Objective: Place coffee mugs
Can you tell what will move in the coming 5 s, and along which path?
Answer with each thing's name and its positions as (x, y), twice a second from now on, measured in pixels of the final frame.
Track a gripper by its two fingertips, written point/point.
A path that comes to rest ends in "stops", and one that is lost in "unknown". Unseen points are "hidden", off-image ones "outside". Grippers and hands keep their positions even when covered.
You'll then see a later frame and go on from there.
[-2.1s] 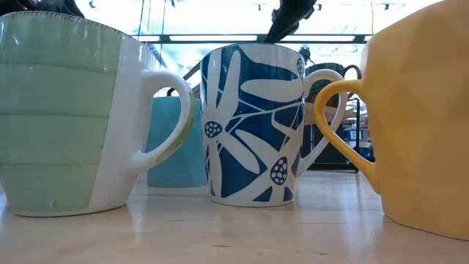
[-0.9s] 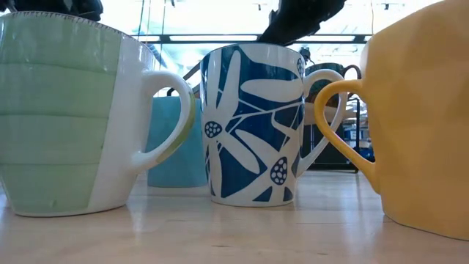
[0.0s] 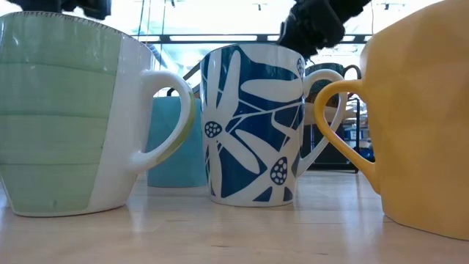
pink ribbed mug: hidden hidden hidden hidden hidden (101, 22) (145, 25) (204, 30) hidden hidden hidden
robot's left gripper: (62, 56)/(58, 41) (84, 68)/(87, 55) (95, 83)/(106, 75) (78, 116)/(87, 112) (73, 114)/(74, 112) (72, 36)/(70, 32) outside (201, 28)/(199, 26) (216, 65)/(215, 64) (219, 65)/(217, 63) (226, 64)/(222, 61)
robot's right gripper: (260, 70)/(259, 68) (272, 63)/(271, 59) (282, 57)/(280, 52) (282, 58)/(279, 53) (282, 57)/(280, 54) (283, 58)/(280, 55) (283, 58)/(280, 57) (285, 56)/(284, 56) (292, 58)/(292, 62) (294, 53)/(294, 57) (294, 53)/(294, 57)

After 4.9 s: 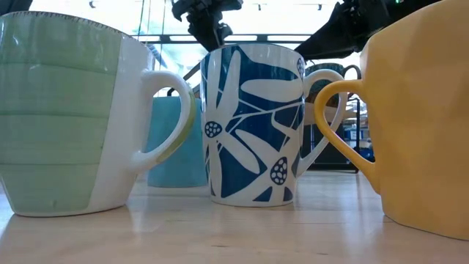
robot's left gripper: (225, 64)/(221, 62) (230, 51)/(225, 49) (218, 36)/(213, 28) (202, 35)/(198, 28) (185, 40)/(182, 32) (164, 49)/(160, 42) (155, 40)/(151, 32) stops
robot's right gripper: (294, 53)/(294, 57) (294, 53)/(294, 56) (283, 28)/(283, 31) (274, 27)/(273, 30) (260, 27)/(260, 30) (230, 31)/(230, 31) (218, 50)/(218, 49) (246, 64)/(245, 62) (263, 75)/(261, 72) (272, 81)/(268, 78) (273, 83)/(269, 79)

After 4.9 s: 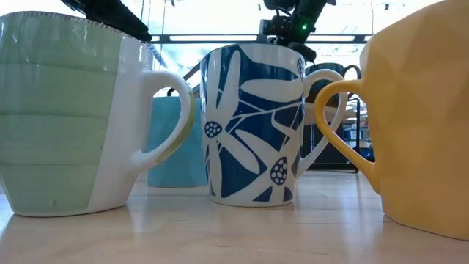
robot's left gripper: (154, 39)/(150, 31) (154, 39)/(150, 31) (154, 39)/(150, 31) (154, 39)/(150, 31) (152, 20)/(144, 6) (151, 19)/(143, 2) stops
robot's right gripper: (273, 82)/(269, 79) (275, 84)/(271, 79) (275, 82)/(271, 78) (278, 67)/(275, 63) (267, 43)/(266, 42) (264, 9)/(262, 16) outside/(292, 13) outside outside outside outside

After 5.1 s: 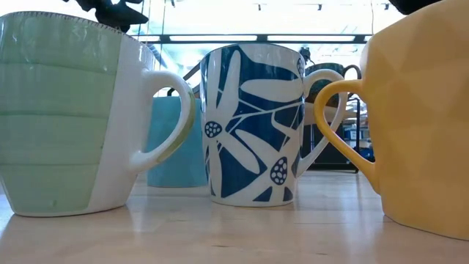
yellow faceted mug: (421, 122) (424, 119) (416, 63) (366, 45) (305, 38) (269, 33) hidden hidden hidden hidden hidden
robot's left gripper: (149, 21)/(144, 1) (149, 21)/(144, 2) (149, 21)/(144, 2) (151, 23)/(146, 5) (155, 24)/(149, 12) (157, 27)/(153, 16) (161, 38)/(161, 31) (160, 40)/(159, 33) stops
robot's right gripper: outside outside outside (375, 23)/(367, 25) (294, 23)/(291, 24) (276, 40)/(273, 40) (273, 68)/(270, 68) (271, 74)/(265, 74) (265, 75)/(259, 74) (258, 73)/(253, 72) (255, 73)/(252, 71)

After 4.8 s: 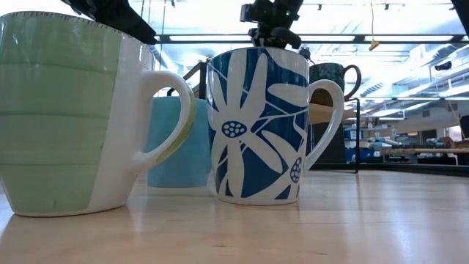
blue and white floral mug: (263, 125) (263, 125) (263, 125) (263, 125) (263, 125) (263, 125) (263, 125) (263, 125) (268, 124) (265, 118) (272, 118)
robot's left gripper: (158, 43)/(157, 35) (158, 43)/(157, 35) (158, 43)/(157, 35) (158, 34)/(153, 23) (159, 33)/(155, 21) (166, 46)/(166, 34) (167, 40)/(165, 25) (163, 29)/(160, 9) (160, 24)/(155, 3) stops
robot's right gripper: (256, 73)/(252, 71) (256, 73)/(253, 72) (253, 72)/(251, 71) (254, 57)/(252, 54) (242, 44)/(241, 45) (250, 36)/(250, 42) (267, 25)/(263, 34) (305, 67)/(300, 74) (335, 90)/(327, 99) outside/(371, 25) outside/(315, 22)

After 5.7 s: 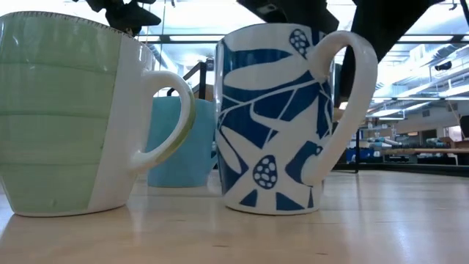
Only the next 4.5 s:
blue and white floral mug: (282, 117) (290, 115) (312, 84) (304, 49) (299, 58) (297, 75) (296, 79) stops
robot's left gripper: (162, 22)/(157, 1) (162, 22)/(157, 1) (162, 22)/(157, 2) (165, 23)/(159, 6) (170, 15)/(162, 1) stops
robot's right gripper: (349, 93)/(309, 93) (333, 100)/(325, 100) (338, 54)/(333, 55) (324, 30)/(321, 31) (314, 46)/(311, 46) (311, 68)/(308, 69) (308, 76)/(303, 77) (309, 75)/(303, 76) (313, 66)/(305, 67) (311, 52)/(303, 51)

